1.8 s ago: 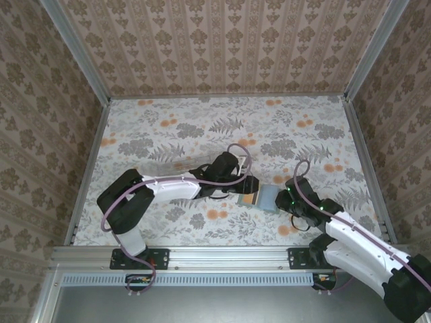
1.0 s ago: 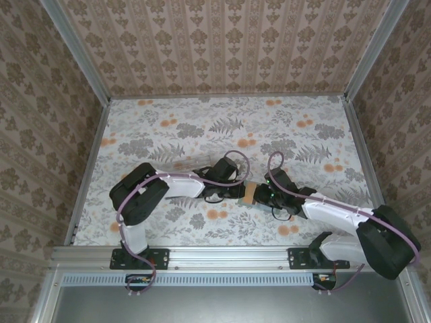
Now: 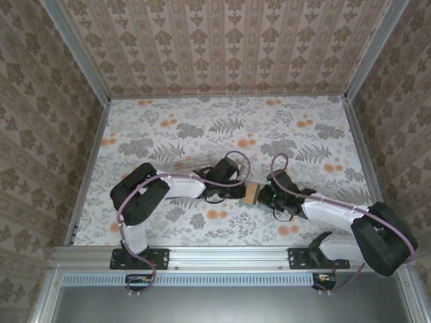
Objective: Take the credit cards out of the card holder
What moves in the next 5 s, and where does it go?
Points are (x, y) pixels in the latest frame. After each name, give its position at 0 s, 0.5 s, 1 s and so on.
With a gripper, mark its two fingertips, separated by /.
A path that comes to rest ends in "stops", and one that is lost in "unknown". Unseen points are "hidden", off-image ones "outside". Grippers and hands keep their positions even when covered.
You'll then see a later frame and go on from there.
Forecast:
gold credit card with black stripe: (253, 193) (253, 193) (253, 193) (254, 193) (255, 194) (255, 194) (255, 194) (256, 194) (268, 198) (276, 195) (260, 186)
robot's left gripper: (244, 194)/(244, 194) (244, 194)/(244, 194) (245, 194)/(245, 194) (246, 194)/(246, 194) (246, 194)/(246, 194) (246, 194)/(246, 194) (247, 195)/(247, 195) (247, 195)/(247, 195) (247, 195)/(247, 195) (247, 195)/(247, 195) (218, 162)/(239, 164)
robot's right gripper: (260, 197)/(262, 198) (259, 197)/(261, 198) (259, 197)/(262, 198) (260, 197)/(262, 199) (263, 198)/(266, 199) (261, 197)/(264, 198) (260, 197)/(262, 199) (262, 197)/(263, 198) (275, 201)/(275, 201) (283, 201)/(284, 201) (275, 180)/(275, 180)

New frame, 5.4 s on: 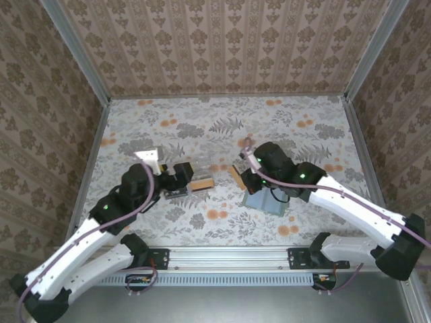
gold credit card with black stripe: (237, 177) (200, 184) (200, 187) (200, 188) (200, 188) (201, 188) (202, 187) stops
robot's left gripper: (167, 166)/(189, 164) (144, 176)/(167, 173) (141, 180)/(164, 177) (140, 180)/(163, 177) (140, 181)/(163, 178) (139, 181)/(163, 177) (140, 181)/(164, 177) (150, 174)/(176, 170) (111, 159)/(135, 149) (108, 165)/(132, 159) (118, 158)/(141, 153)
robot's right gripper: (243, 176)/(243, 176) (211, 183)/(211, 183) (204, 186)/(203, 185) (202, 186)/(201, 185) (203, 184)/(203, 184) (203, 183)/(202, 180) (201, 178)/(201, 171) (223, 158)/(243, 139) (279, 145)/(305, 143) (298, 145)/(323, 148) (291, 149)/(314, 151)

